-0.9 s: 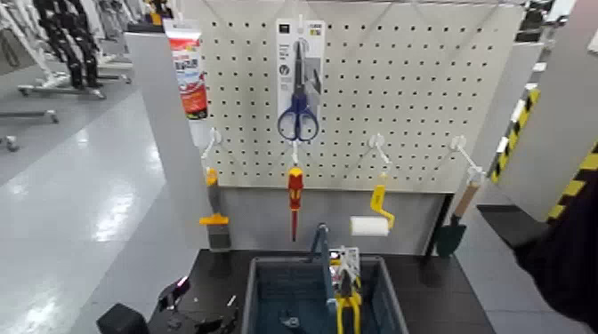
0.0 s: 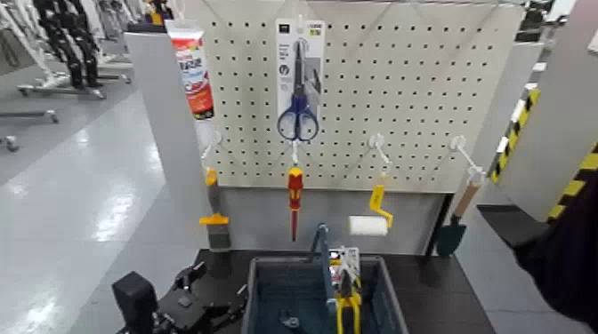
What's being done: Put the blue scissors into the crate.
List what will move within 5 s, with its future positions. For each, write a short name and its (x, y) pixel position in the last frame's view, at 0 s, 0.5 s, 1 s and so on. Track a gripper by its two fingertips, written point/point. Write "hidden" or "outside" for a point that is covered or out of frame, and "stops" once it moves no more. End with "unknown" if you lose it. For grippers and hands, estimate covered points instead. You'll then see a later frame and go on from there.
blue scissors on white card: (300, 80) (300, 80) (300, 80) (300, 80) (300, 80) (300, 80) (300, 80) (300, 80) (303, 79) (304, 75) (300, 53)
robot's left gripper: (206, 269)/(247, 291) (215, 236)/(251, 258) (221, 202)/(253, 224) (233, 171)/(262, 195) (243, 145)/(271, 170) (256, 118)/(284, 145) (267, 89)/(295, 119) (287, 77)/(308, 100) (300, 79)/(304, 83) (301, 78)/(302, 78) (297, 56)/(298, 57)

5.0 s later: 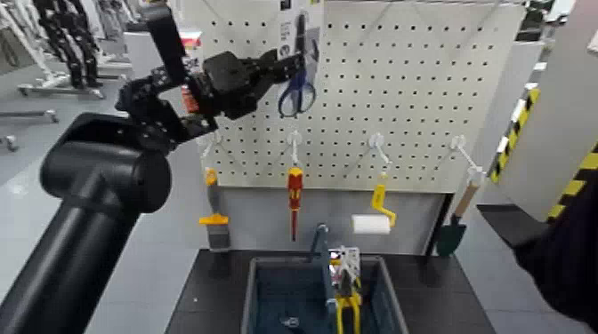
blue scissors on white card: (300, 53) (301, 97) (299, 148) (295, 196) (295, 227) (296, 245) (297, 271) (300, 313) hidden hidden hidden
robot's left gripper: (297, 56)/(298, 57) (299, 76)/(300, 77) (298, 152)/(299, 153) (296, 198)/(297, 198) (293, 226)/(294, 227) (293, 245)/(294, 245) (296, 258)/(297, 258) (287, 257)/(300, 269) (271, 250)/(295, 275) (229, 255)/(270, 280) (192, 288)/(241, 308)

